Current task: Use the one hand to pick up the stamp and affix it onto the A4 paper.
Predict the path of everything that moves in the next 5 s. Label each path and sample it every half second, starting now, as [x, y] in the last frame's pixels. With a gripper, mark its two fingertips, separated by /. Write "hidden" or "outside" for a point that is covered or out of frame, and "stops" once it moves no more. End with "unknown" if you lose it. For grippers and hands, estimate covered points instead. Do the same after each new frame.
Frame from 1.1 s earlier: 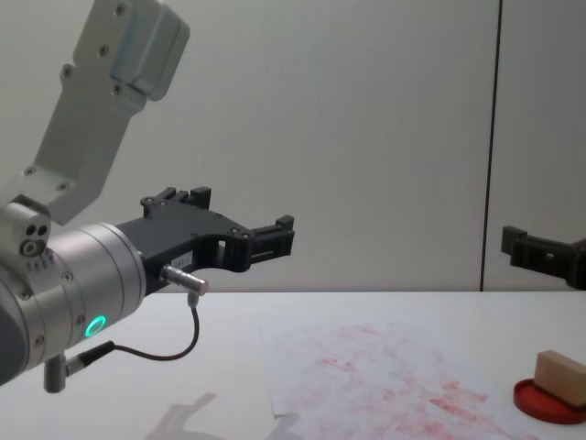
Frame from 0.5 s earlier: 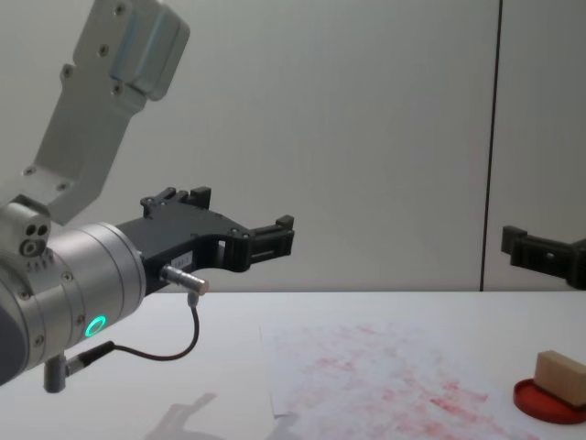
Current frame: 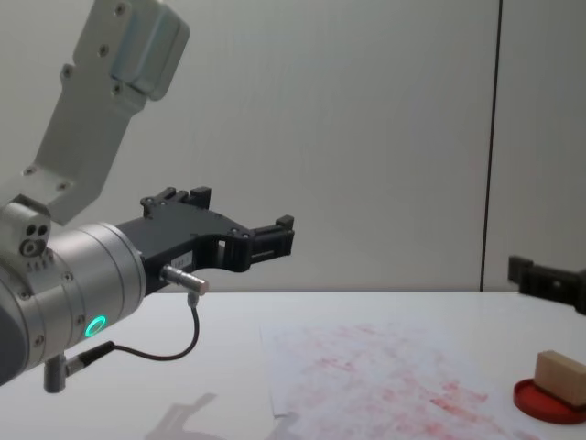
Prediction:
wooden block stamp: [565, 379] [565, 379] [565, 379] [565, 379] [565, 379] [560, 372] [555, 363] [492, 349] [432, 372] [421, 406] [415, 418]
robot's right gripper: [509, 268]/[584, 253] [519, 314]/outside [524, 344]/outside [531, 363]/outside [536, 378]/outside [553, 376]/[574, 371] [544, 359]/[559, 355] [483, 347]/[497, 341] [427, 370]/[441, 363] [412, 402]/[426, 394] [406, 423]/[420, 414]

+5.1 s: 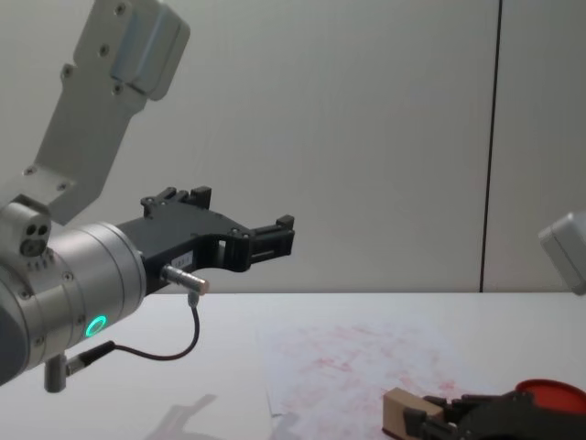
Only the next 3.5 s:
wooden block stamp: [414, 420] [446, 384] [477, 348] [509, 313] [526, 335] [543, 357] [548, 370] [549, 373]
robot's right gripper: [406, 424]/[419, 415] [409, 420]/[422, 412] [439, 332]/[452, 326] [503, 311]/[517, 305] [538, 338]/[552, 333] [541, 357]/[554, 351] [541, 370]/[554, 364] [529, 379]/[561, 365]

